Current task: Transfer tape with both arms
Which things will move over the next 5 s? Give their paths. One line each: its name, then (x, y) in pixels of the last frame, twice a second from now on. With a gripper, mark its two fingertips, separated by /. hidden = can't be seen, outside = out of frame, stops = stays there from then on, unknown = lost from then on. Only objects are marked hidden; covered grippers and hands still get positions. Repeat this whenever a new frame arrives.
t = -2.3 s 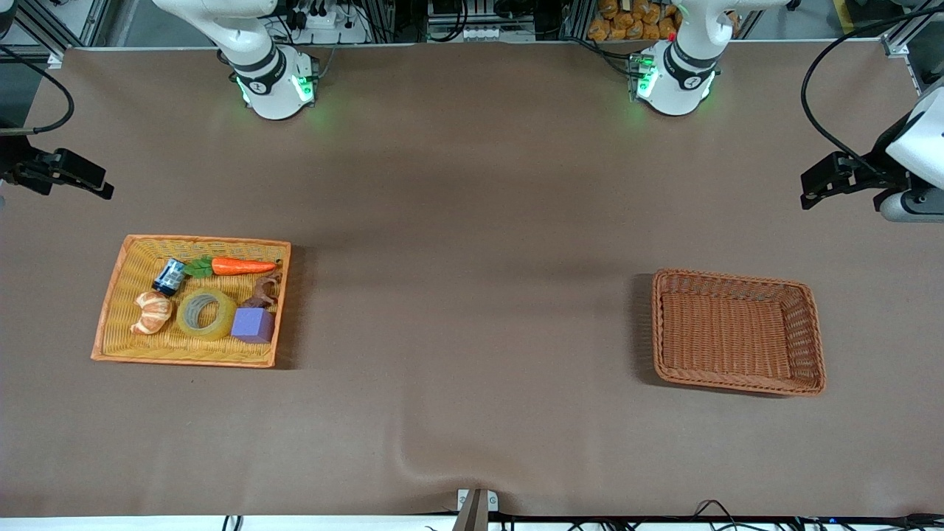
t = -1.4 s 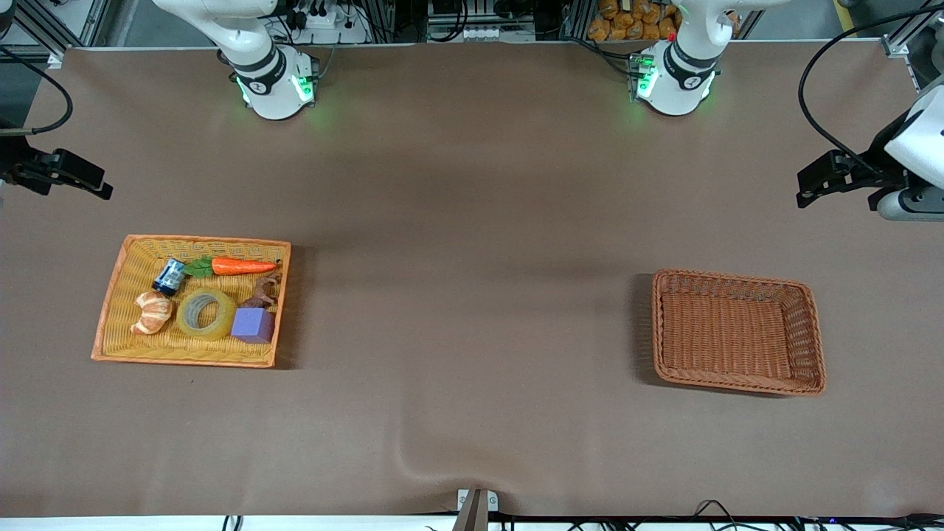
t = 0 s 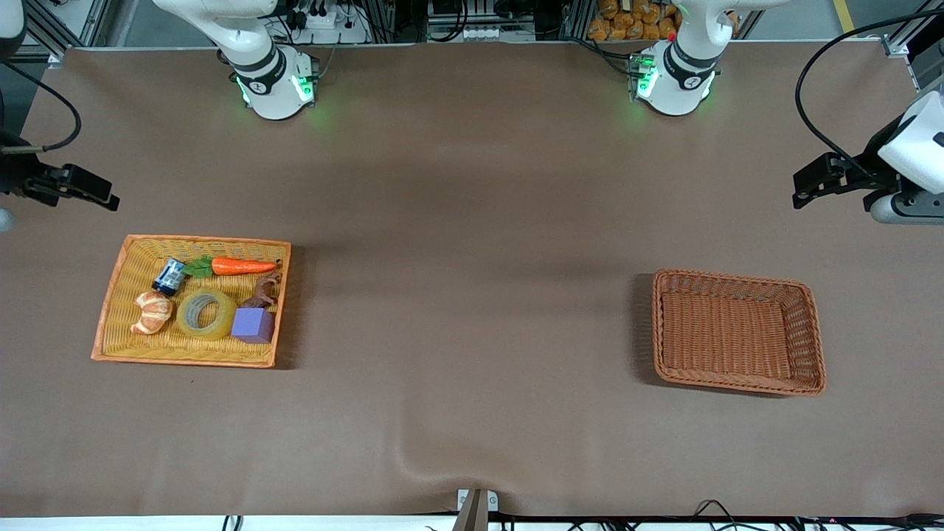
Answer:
yellow tape roll: (207, 314) (207, 314) (207, 314) (207, 314) (207, 314) (207, 314) (207, 314) (207, 314) (208, 310) (222, 304) (256, 306)
robot's right gripper: (59, 201)/(115, 205) (65, 212)/(119, 216) (65, 214)/(119, 218) (77, 243)/(129, 248) (111, 284)/(156, 290) (130, 306)/(171, 312) (158, 317)/(197, 317) (171, 314)/(208, 305) (184, 308)/(203, 303) (176, 315)/(185, 313) (167, 314)/(177, 311)

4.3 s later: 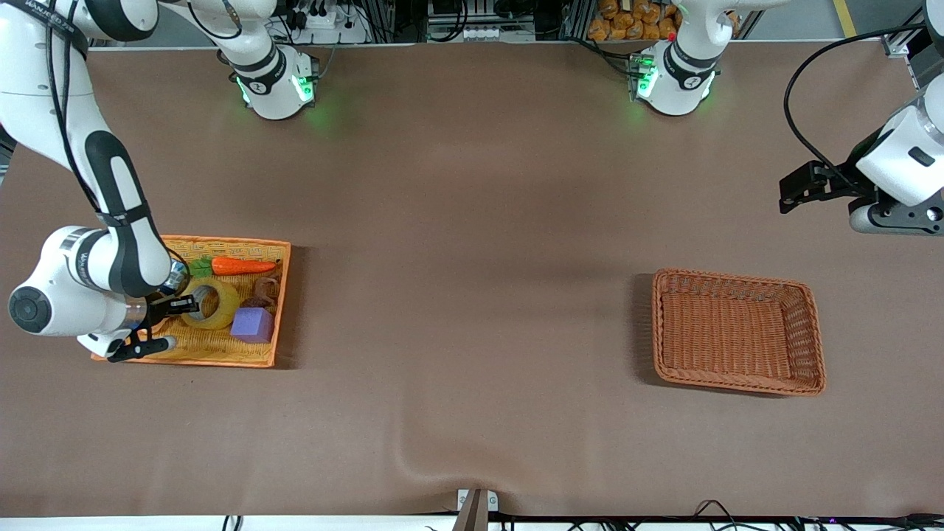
yellow tape roll: (209, 304) (244, 305) (280, 307) (368, 297) (456, 288) (491, 287) (491, 289) (491, 290) (491, 293) (491, 295) (539, 306)
robot's left gripper: (784, 208)/(847, 211) (783, 209)/(846, 212) (783, 210)/(845, 213) (778, 215)/(840, 218) (766, 227)/(827, 232) (694, 248)/(751, 252) (542, 282)/(590, 281) (478, 284)/(518, 282) (482, 289)/(521, 287) (494, 290)/(514, 289) (538, 307)/(548, 305)
robot's right gripper: (186, 310)/(194, 307) (157, 318)/(167, 316) (249, 309)/(259, 307) (373, 286)/(382, 287) (455, 273)/(463, 276) (445, 281)/(472, 291) (305, 301)/(346, 309) (194, 305)/(240, 310) (119, 285)/(169, 286) (81, 245)/(137, 243) (66, 215)/(124, 211)

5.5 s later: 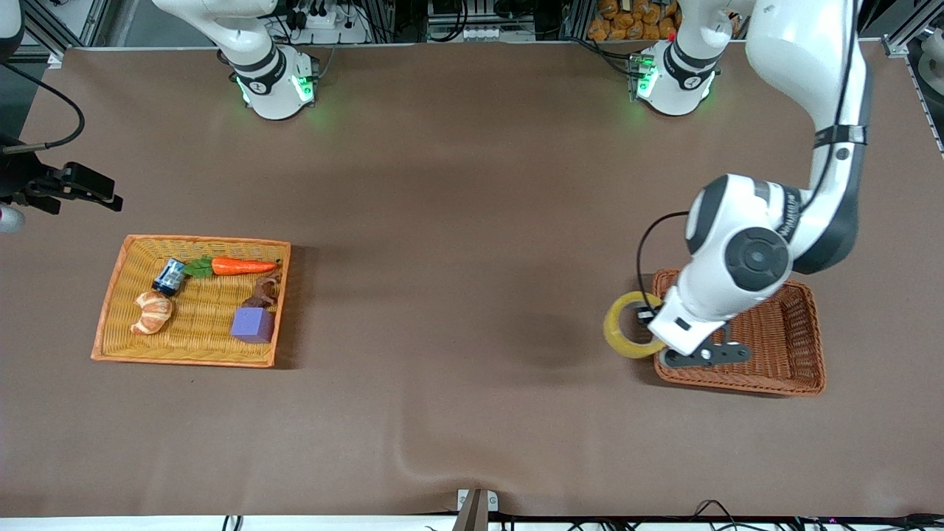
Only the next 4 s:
yellow tape roll: (636, 324) (676, 324) (717, 323) (735, 323) stops
robot's left gripper: (654, 325)/(665, 324) (715, 329)/(726, 328) (738, 330)/(770, 328) (771, 341)/(825, 340) (802, 284)/(866, 284) (815, 239)/(881, 239) (837, 221)/(903, 219) (831, 202)/(898, 201) (831, 199)/(898, 198)
robot's right gripper: (61, 209)/(118, 206) (64, 202)/(121, 201) (55, 190)/(113, 188) stops

